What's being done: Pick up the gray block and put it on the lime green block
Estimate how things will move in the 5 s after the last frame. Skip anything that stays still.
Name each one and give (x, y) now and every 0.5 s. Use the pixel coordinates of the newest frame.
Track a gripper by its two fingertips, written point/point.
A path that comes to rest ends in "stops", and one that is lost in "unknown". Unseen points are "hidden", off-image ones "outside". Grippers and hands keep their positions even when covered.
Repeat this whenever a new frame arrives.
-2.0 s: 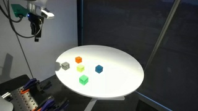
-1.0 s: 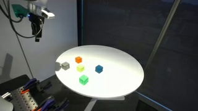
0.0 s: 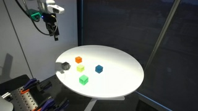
gripper: (56, 41)/(51, 37) (64, 43)/(58, 39) (66, 49)/(61, 45) (67, 53)/(62, 49) (67, 54)/(62, 50) (67, 55)/(61, 51) (65, 56)/(59, 53) (65, 61)/(60, 57) (66, 65)/(61, 61) stops

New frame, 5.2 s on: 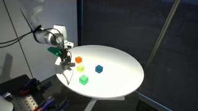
gray block: (66, 66) (66, 66) (67, 66) (67, 62) (67, 58) (69, 57) (73, 59) (76, 60) (78, 62) (79, 63) (80, 63)
gripper: (68, 65)/(63, 62) (68, 67)/(63, 64) (67, 68)/(64, 66) (67, 65)/(64, 63) (66, 60)/(63, 58) (70, 57)/(68, 55) (75, 59)/(72, 57) (76, 61)/(74, 59) (79, 63)/(77, 60) (79, 64)/(77, 62) (80, 64)/(78, 61)

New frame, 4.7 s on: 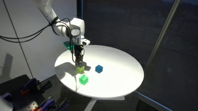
gripper: (79, 64)/(77, 62) (80, 63)/(78, 61) (80, 64)/(78, 61) (80, 65)/(78, 62) (81, 64)/(77, 60) (80, 61)/(76, 57) (77, 58)/(73, 54) (72, 56)/(68, 52) (69, 51)/(65, 47) (67, 46)/(63, 42) (64, 43)/(60, 39)

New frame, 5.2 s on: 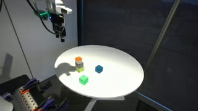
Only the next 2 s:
gripper: (63, 42)/(58, 38) (60, 40)/(54, 36) (59, 38)/(52, 35) stops

